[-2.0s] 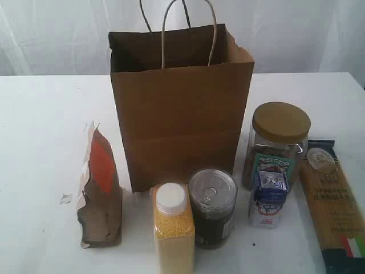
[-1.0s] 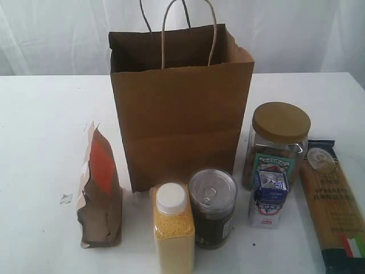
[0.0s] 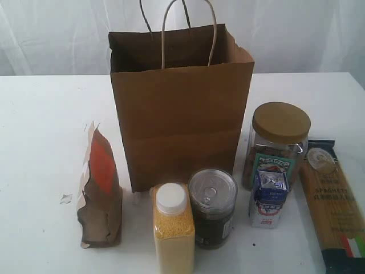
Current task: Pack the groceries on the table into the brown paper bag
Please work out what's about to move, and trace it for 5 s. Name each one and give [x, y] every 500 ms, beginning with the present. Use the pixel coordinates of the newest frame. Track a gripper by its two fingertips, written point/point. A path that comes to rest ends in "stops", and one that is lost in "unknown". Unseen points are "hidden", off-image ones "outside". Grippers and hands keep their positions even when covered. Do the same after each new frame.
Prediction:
yellow grain bottle with white cap: [173, 229] [173, 229] [173, 229] [173, 229] [173, 229] [173, 229] [173, 229] [173, 229] [173, 229] [171, 229] [166, 229]
robot's left gripper: outside [66, 50]/[81, 42] [93, 83]/[107, 76] [120, 74]/[137, 86] [123, 106]/[144, 115] [134, 147]/[181, 170] [140, 147]/[201, 163] [158, 178]/[219, 186] [157, 186]/[214, 193] [149, 196]/[206, 204] [141, 209]/[198, 218]

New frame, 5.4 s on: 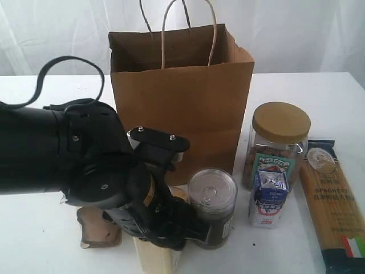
yellow grain bottle with white cap: [161, 228] [148, 201] [98, 85] [79, 1] [111, 8] [137, 24] [147, 52] [143, 57] [139, 42] [148, 75] [149, 102]
robot's left gripper: [144, 221]/[193, 232] [145, 206]/[187, 215] [66, 44]/[121, 46] outside outside outside [143, 26]/[179, 33] [144, 42]/[178, 49] [133, 12]/[171, 17] [151, 48]/[186, 55] [143, 63]/[179, 71]

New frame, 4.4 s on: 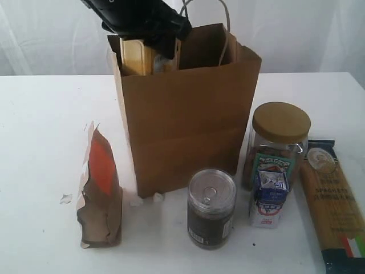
yellow grain bottle with white cap: [148, 68] [149, 102] hidden hidden hidden hidden hidden hidden hidden hidden hidden
robot's left gripper: [147, 40]/[183, 46] [143, 62]/[179, 70] [136, 63]/[180, 72] [132, 59]/[177, 68] outside outside outside outside outside [5, 190]/[8, 192] outside/[0, 209]

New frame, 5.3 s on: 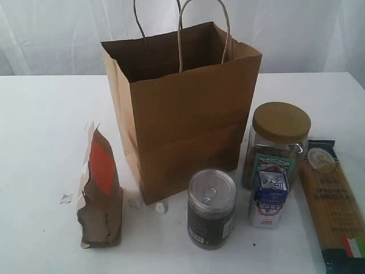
dark can with silver lid: [212, 208] [212, 208] [212, 208] [212, 208] [212, 208] [212, 208] [212, 208] [211, 208] [211, 207] [210, 192] [220, 145]
robot's right gripper: outside outside outside outside outside [285, 186]/[323, 156] [215, 204]/[253, 160] [200, 210]/[236, 169] [195, 213]/[228, 174] [190, 209]/[218, 182] [209, 149]/[247, 124]

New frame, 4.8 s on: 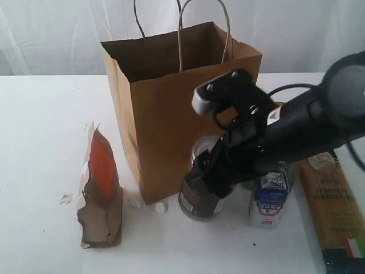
dark can with silver lid: [208, 178] [239, 97] [270, 17] [240, 10] [223, 18] [218, 26] [215, 33] [211, 41] [212, 42] [212, 51] hidden
robot's right gripper: [189, 181]/[223, 157] [270, 79]/[320, 61] outside outside [201, 5]/outside outside [187, 22]/[229, 6] [189, 33]/[230, 17] [189, 35]/[230, 19] [188, 51]/[227, 33] [182, 42]/[225, 23]

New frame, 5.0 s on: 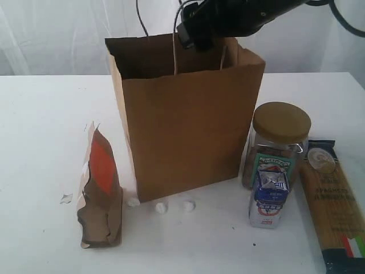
nut jar with gold lid: [277, 147] [277, 147] [277, 147] [277, 147] [277, 147] [277, 147] [277, 147] [277, 146] [288, 146] [300, 146] [315, 104]
blue and white milk carton: [269, 199] [269, 199] [269, 199] [269, 199] [269, 199] [269, 199] [269, 199] [269, 199] [268, 205] [268, 211] [267, 213]
robot's right gripper: [182, 42]/[225, 23] [196, 37]/[242, 17] [224, 52]/[273, 28] [276, 116]/[322, 99] [260, 126]/[307, 98] [257, 131]/[302, 104] [253, 136]/[295, 109] [251, 138]/[292, 112] [259, 147]/[300, 126] [265, 134]/[310, 112] [309, 62]/outside

